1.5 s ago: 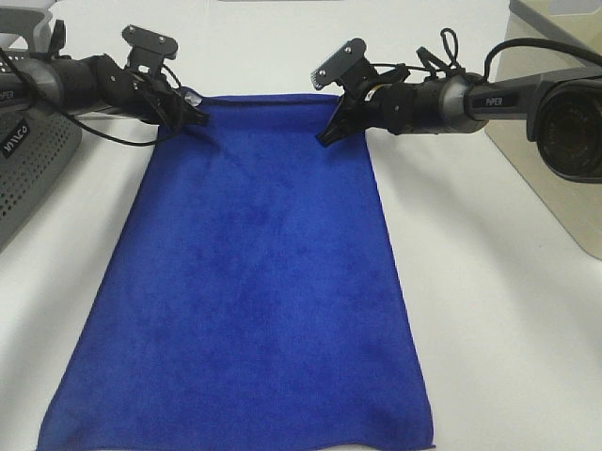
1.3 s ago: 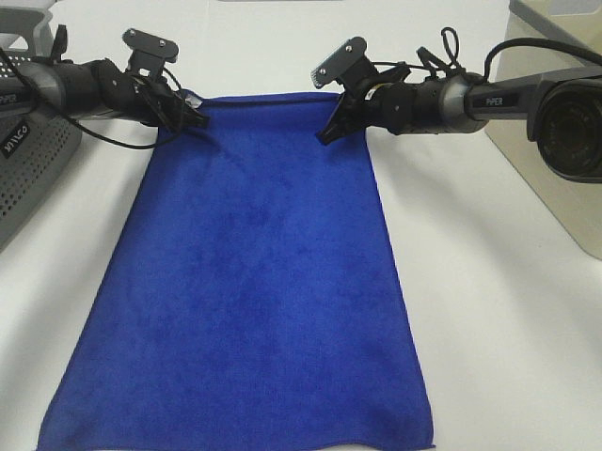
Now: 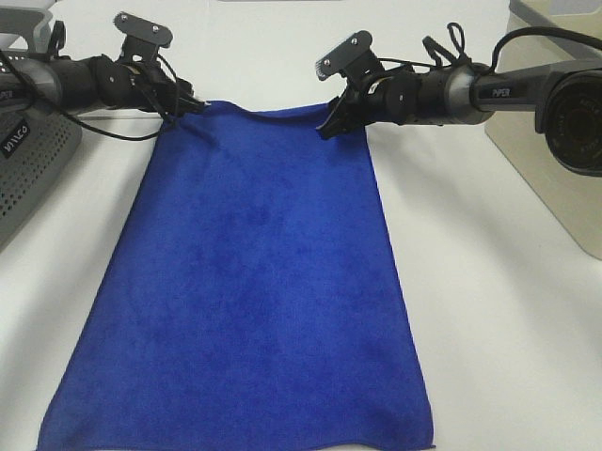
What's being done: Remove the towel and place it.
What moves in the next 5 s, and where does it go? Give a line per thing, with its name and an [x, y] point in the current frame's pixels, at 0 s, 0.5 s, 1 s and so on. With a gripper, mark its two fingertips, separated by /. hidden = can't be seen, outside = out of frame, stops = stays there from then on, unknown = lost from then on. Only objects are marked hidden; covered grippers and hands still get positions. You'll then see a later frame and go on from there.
left gripper: [200, 111]/[205, 105] [146, 104]/[169, 104] [92, 98]/[134, 104] [64, 91]/[114, 98] [63, 90]/[113, 97] [64, 90]/[114, 98] stops
right gripper: [324, 138]/[317, 130] [324, 128]/[317, 113] [325, 119]/[317, 97] [319, 115]/[311, 98] [311, 128]/[306, 117] [314, 146]/[310, 136] [322, 134]/[317, 124] [319, 143]/[314, 133] [327, 147]/[322, 138] [322, 126]/[317, 117] [328, 128]/[324, 118]

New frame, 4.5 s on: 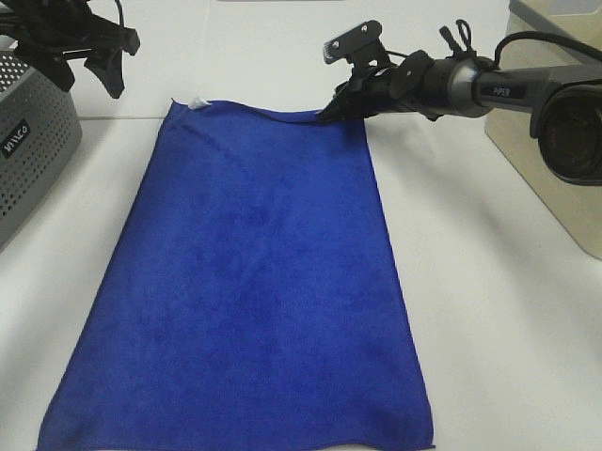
left gripper: [68, 91]/[117, 98] [68, 91]/[117, 98] [68, 91]/[117, 98] [33, 46]/[99, 54] [12, 19]/[88, 28] outside outside outside outside outside outside
right gripper: [322, 124]/[316, 116] [328, 127]/[323, 118] [321, 115]/[316, 104] [407, 44]/[364, 44] [458, 2]/[393, 8] outside outside outside outside outside outside

